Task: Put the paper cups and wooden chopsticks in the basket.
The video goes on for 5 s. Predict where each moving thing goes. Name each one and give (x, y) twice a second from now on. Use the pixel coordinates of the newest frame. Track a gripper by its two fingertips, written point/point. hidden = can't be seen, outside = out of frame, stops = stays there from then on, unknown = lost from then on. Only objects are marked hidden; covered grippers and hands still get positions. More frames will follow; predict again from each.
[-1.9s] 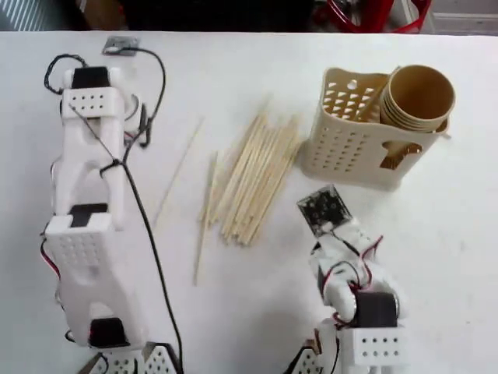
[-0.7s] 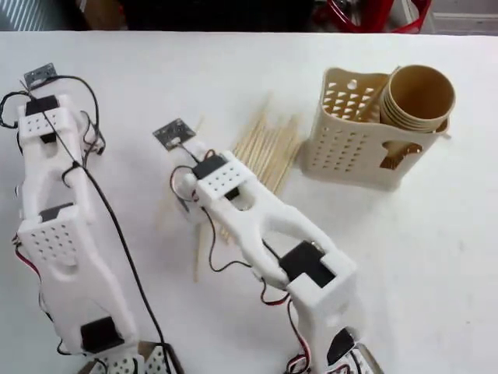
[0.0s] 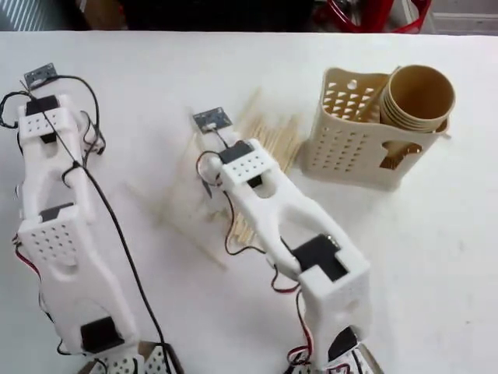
wooden chopstick: (219, 161) (265, 162) (264, 174) (264, 174) (264, 174) (273, 158) (315, 104) (363, 54) (370, 53) (338, 110) (330, 125)
left gripper: (91, 154)/(100, 153) (91, 154)/(100, 153) (91, 154)/(100, 153) (91, 154)/(100, 153) (91, 154)/(100, 153) (91, 154)/(100, 153) (91, 155)/(101, 153) (92, 156)/(102, 154) (93, 158)/(103, 157) (97, 159)/(107, 157) (139, 144)/(150, 145)
right gripper: (223, 179)/(230, 175) (283, 129)/(296, 124) (303, 136)/(323, 128) (254, 175)/(271, 164) (258, 177)/(273, 169) (273, 163)/(279, 160) (314, 112)/(322, 110) (355, 62)/(368, 61) (359, 70)/(377, 71) (366, 99)/(378, 101) (337, 202)/(346, 198)

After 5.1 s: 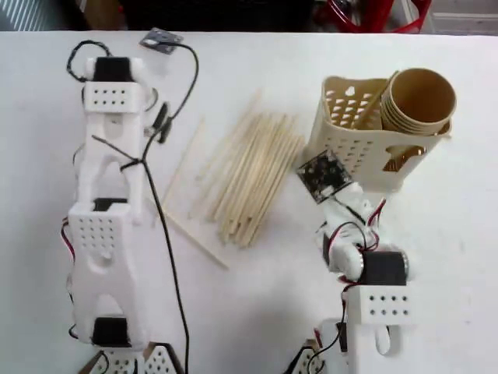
wooden chopstick: (178, 172) (178, 172) (178, 161) (172, 123) hidden hidden (337, 108) stops
wooden chopstick: (177, 224) (177, 224) (180, 221) (194, 212) (190, 210) (190, 210) (190, 210) (190, 210) (190, 210) (181, 192) (169, 171)
left gripper: (149, 140)/(161, 142) (164, 165)/(180, 170) (174, 159)/(180, 162) (204, 103)/(210, 106) (337, 73)/(345, 79) (356, 79)/(372, 90) (201, 101)/(213, 104) (146, 151)/(158, 152) (157, 172)/(167, 172) (160, 168)/(169, 168) (159, 159)/(167, 161)
right gripper: (330, 226)/(338, 221) (332, 248)/(340, 243) (333, 256)/(341, 252) stops

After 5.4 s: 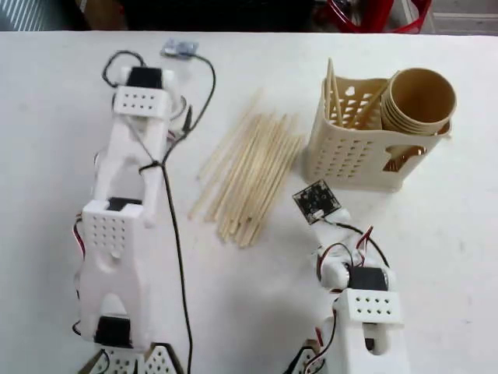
wooden chopstick: (159, 153) (256, 118) (354, 83) (382, 86) (365, 115) (357, 133) (361, 134) stops
wooden chopstick: (222, 168) (222, 168) (222, 168) (222, 168) (222, 168) (222, 168) (222, 168) (223, 167) (225, 164) (227, 159) (231, 157)
left gripper: (158, 153)/(165, 154) (253, 118)/(260, 121) (349, 84)/(355, 89) (354, 66)/(363, 72) (301, 59)/(313, 66) (207, 80)/(220, 85) (114, 131)/(125, 130) (114, 150)/(124, 148) stops
right gripper: (332, 258)/(340, 253) (332, 258)/(340, 253) (332, 258)/(340, 253) (332, 258)/(340, 253) (332, 258)/(340, 253) (331, 248)/(339, 243) (294, 214)/(305, 207) (236, 183)/(251, 175) (229, 177)/(242, 171) (239, 170)/(250, 165) (243, 170)/(259, 162)

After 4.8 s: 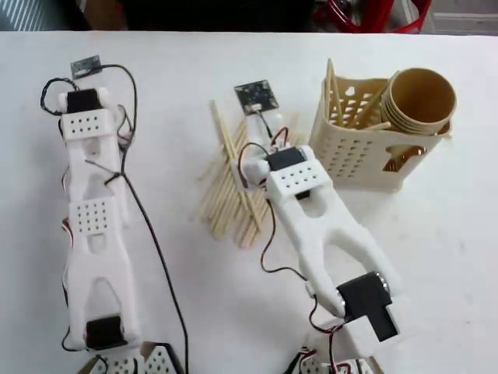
wooden chopstick: (240, 171) (240, 171) (237, 170) (261, 134) (298, 109) (335, 84) (373, 59) (369, 79) (365, 99) (363, 115) (363, 115)
wooden chopstick: (231, 157) (231, 157) (226, 160) (204, 166) (205, 165) (205, 165) (206, 164) (206, 164) (206, 164) (210, 160) (230, 140)
right gripper: (248, 167)/(265, 160) (236, 175)/(251, 166) (239, 173)/(246, 169) (264, 153)/(271, 150) (296, 132)/(304, 130) (329, 112)/(337, 111) (361, 91)/(370, 92) (310, 123)/(321, 119) (258, 155)/(272, 146) (221, 177)/(236, 166) (240, 163)/(252, 155)

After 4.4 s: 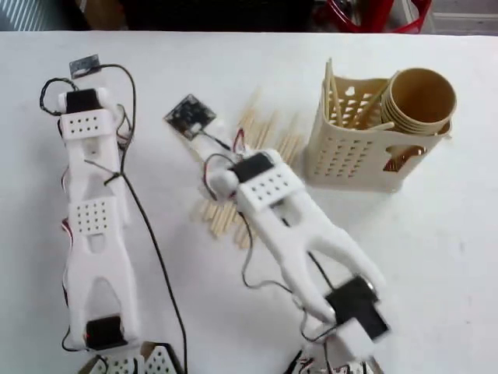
wooden chopstick: (206, 164) (226, 144) (245, 124) (284, 96) (381, 50) (390, 48) (368, 59) (339, 98) (333, 106) stops
right gripper: (217, 180)/(233, 168) (236, 166)/(249, 157) (255, 152)/(265, 147) (291, 125)/(299, 122) (376, 58)/(385, 57) (385, 54)/(395, 54) (368, 75)/(385, 76) (365, 92)/(388, 92) (306, 138)/(328, 133) (249, 180)/(268, 170) (254, 174)/(272, 167)

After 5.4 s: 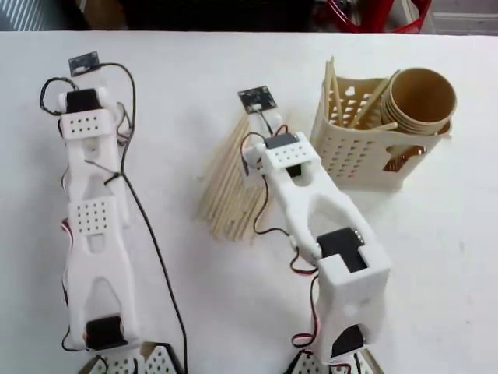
wooden chopstick: (273, 189) (273, 189) (273, 189) (273, 189) (273, 189) (273, 189) (273, 189) (277, 180) (295, 139) (313, 99) (350, 70)
right gripper: (254, 168)/(269, 161) (255, 166)/(270, 160) (256, 164)/(272, 159) (253, 163)/(269, 157) (243, 163)/(258, 157) (248, 164)/(262, 159) (261, 172)/(277, 166) (271, 189)/(285, 184) (289, 162)/(301, 159) (307, 135)/(317, 133) (340, 94)/(350, 95)

